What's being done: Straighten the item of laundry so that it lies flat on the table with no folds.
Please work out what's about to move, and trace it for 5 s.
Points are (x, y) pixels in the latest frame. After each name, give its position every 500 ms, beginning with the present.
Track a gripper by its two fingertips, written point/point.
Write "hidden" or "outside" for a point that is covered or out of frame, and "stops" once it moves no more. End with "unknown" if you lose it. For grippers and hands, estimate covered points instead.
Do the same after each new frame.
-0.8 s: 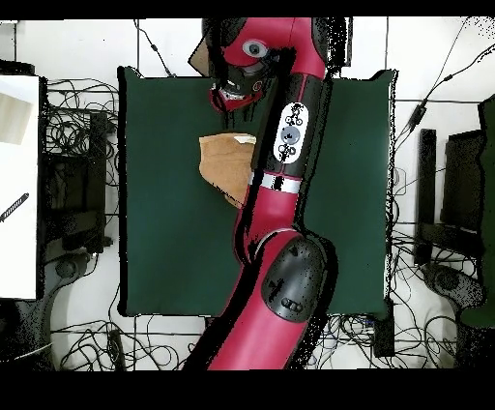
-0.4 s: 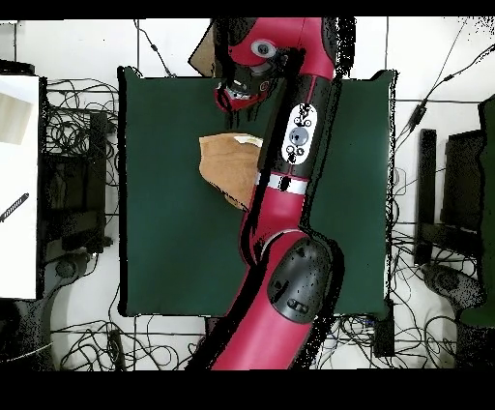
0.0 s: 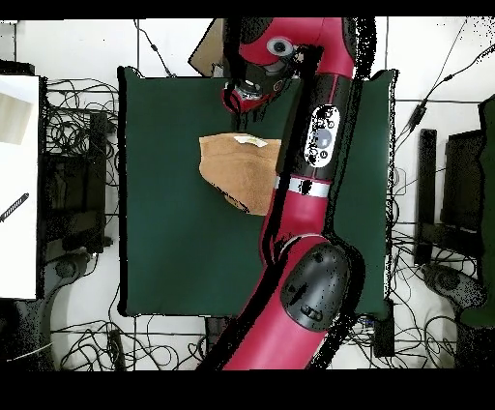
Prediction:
gripper: (239, 129)/(252, 122) (251, 139)/(262, 130) (265, 163)/(277, 155) (269, 179)/(283, 170) (269, 185)/(283, 174) (286, 209)/(300, 197) (290, 241)/(305, 228) (292, 276)/(309, 262) (298, 312)/(317, 297) (277, 320)/(297, 305) (230, 316)/(248, 302)

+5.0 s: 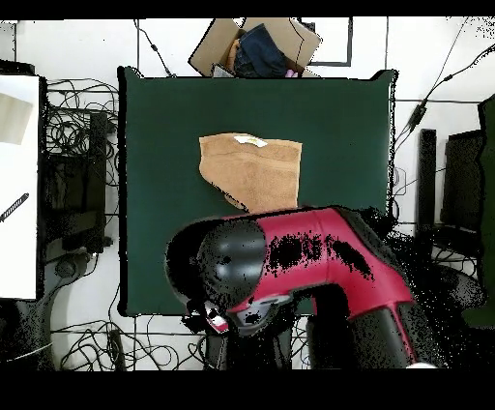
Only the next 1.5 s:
gripper: (229, 317)/(247, 303) (228, 344)/(247, 333) (233, 362)/(252, 352) (235, 376)/(255, 368)

